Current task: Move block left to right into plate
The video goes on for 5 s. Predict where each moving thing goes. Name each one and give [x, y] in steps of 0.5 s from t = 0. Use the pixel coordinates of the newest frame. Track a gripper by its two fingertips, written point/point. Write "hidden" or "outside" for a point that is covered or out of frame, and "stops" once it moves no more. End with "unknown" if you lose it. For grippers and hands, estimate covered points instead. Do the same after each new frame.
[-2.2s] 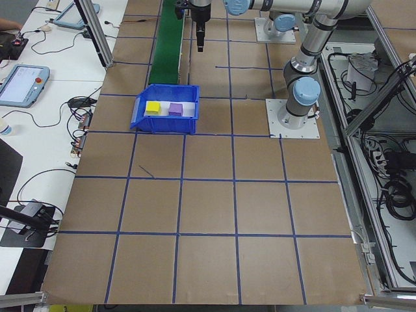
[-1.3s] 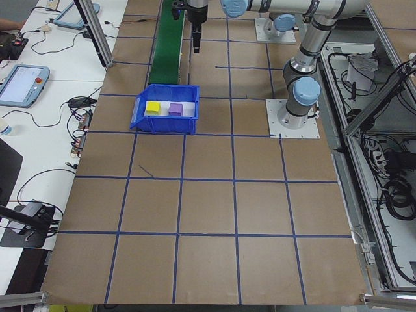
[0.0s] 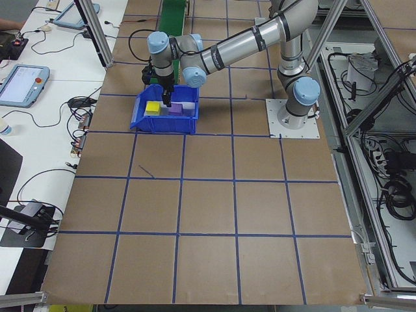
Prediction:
purple block: [176, 110] [176, 110] [174, 101] [171, 85] [169, 70] [165, 60] [165, 62] [166, 66] [166, 66] [166, 65] hidden
robot's left gripper: [169, 105]/[172, 92] [171, 112]/[174, 102] [175, 113]/[176, 108] [176, 100]/[176, 96] [168, 75]/[169, 71] [164, 59]/[165, 56] [163, 64]/[164, 60] [164, 70]/[166, 59] [163, 68]/[166, 56] [157, 69]/[160, 57] [148, 91]/[151, 79]

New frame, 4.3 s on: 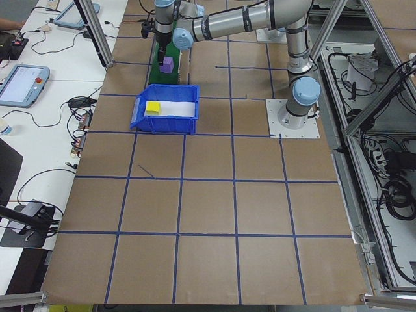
yellow block: [153, 109] [153, 109] [153, 109] [153, 108] [153, 103] [154, 98] [156, 85] [159, 66] [162, 62] [164, 63] [166, 62]
robot's left gripper: [161, 64]/[164, 52] [151, 83]/[154, 71] [146, 102]/[150, 90] [151, 112]/[153, 99] [154, 112]/[155, 106] [152, 106]/[153, 102] [158, 82]/[158, 77] [160, 64]/[160, 60] [165, 64]/[166, 60] [165, 69]/[168, 58] [164, 64]/[167, 53]
robot's right gripper: outside outside outside outside outside outside outside outside outside [170, 4]/outside [170, 2]/outside

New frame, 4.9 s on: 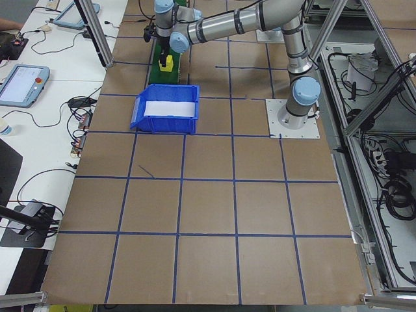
purple block: hidden hidden hidden [172, 20] [173, 16] [173, 13] [173, 11] [173, 10] [174, 9] [174, 9] hidden
yellow block: [166, 63] [167, 59] [167, 55] [167, 51] [168, 48] [168, 44] [169, 41] [170, 37] [170, 34] [170, 31] [171, 27]
robot's left gripper: [164, 66]/[167, 54] [171, 60]/[173, 48] [192, 50]/[193, 37] [197, 48]/[197, 36] stops
robot's right gripper: [170, 2]/outside [173, 3]/[176, 1] [173, 4]/[177, 2] [174, 4]/[177, 2] [174, 5]/[177, 2] [174, 5]/[177, 3] [172, 5]/[176, 4] [172, 6]/[175, 4] [173, 7]/[176, 5] [175, 10]/[176, 9] [176, 4]/[177, 3]

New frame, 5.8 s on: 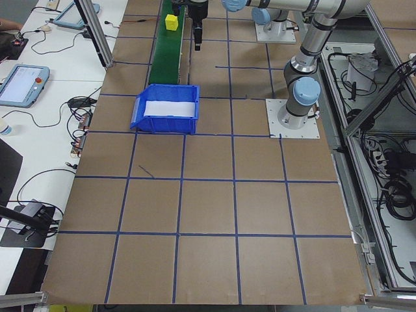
yellow block: [172, 22] [172, 19] [173, 17] [173, 14] [173, 11] [174, 9] [174, 8] [174, 6] hidden hidden hidden
robot's right gripper: outside outside outside outside outside outside outside [172, 4]/[175, 2] [172, 6]/[174, 6] [176, 2]/[177, 1] outside

